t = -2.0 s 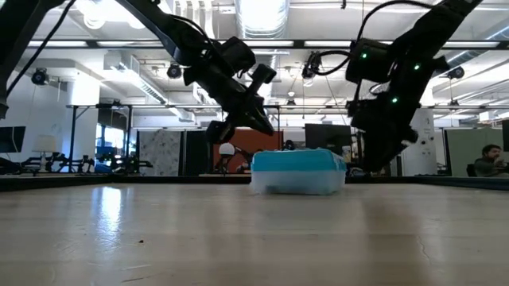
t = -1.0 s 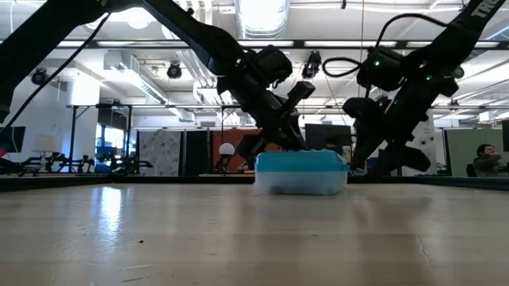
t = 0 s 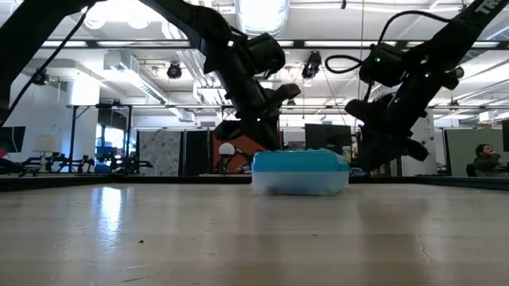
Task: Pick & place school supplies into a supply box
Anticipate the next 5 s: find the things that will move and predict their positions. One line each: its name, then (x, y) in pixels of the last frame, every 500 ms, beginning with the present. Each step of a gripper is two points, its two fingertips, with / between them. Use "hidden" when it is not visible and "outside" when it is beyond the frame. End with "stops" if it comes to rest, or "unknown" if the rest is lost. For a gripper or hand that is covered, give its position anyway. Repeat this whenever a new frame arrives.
clear supply box with blue lid: (301, 172) (285, 172) (265, 173) stops
robot's left gripper: (279, 158)/(279, 158) (255, 155)/(255, 155) (253, 109)/(253, 109) (265, 47)/(265, 47) (280, 29)/(280, 29) (268, 42)/(268, 42) (229, 97)/(230, 97) (151, 149)/(151, 149) (129, 145)/(129, 145) (134, 87)/(134, 87) (129, 61)/(129, 61)
robot's right gripper: (357, 167)/(363, 171) (327, 172)/(332, 176) (338, 134)/(343, 138) (377, 34)/(377, 40) (416, 23)/(414, 30) (396, 56)/(394, 65) (399, 73)/(396, 80) (409, 60)/(404, 69) (409, 60)/(405, 68) (426, 49)/(419, 59) (425, 52)/(419, 61)

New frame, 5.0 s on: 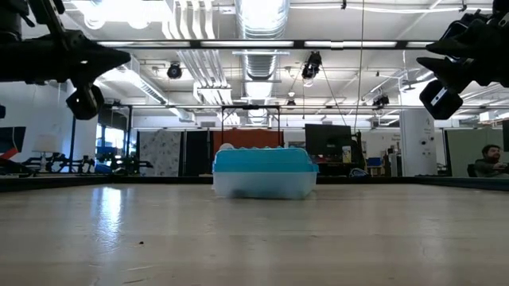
robot's left gripper: (129, 61)/(129, 61) (129, 67)/(129, 67) (129, 71)/(129, 71) stops
robot's right gripper: (425, 52)/(419, 61) (424, 52)/(418, 61) (414, 64)/(409, 72) (412, 69)/(406, 73) (412, 71)/(406, 75) (406, 77)/(401, 79) (406, 76)/(401, 78) (414, 63)/(408, 65) (421, 57)/(415, 59) (414, 66)/(409, 68) (398, 74)/(395, 76)

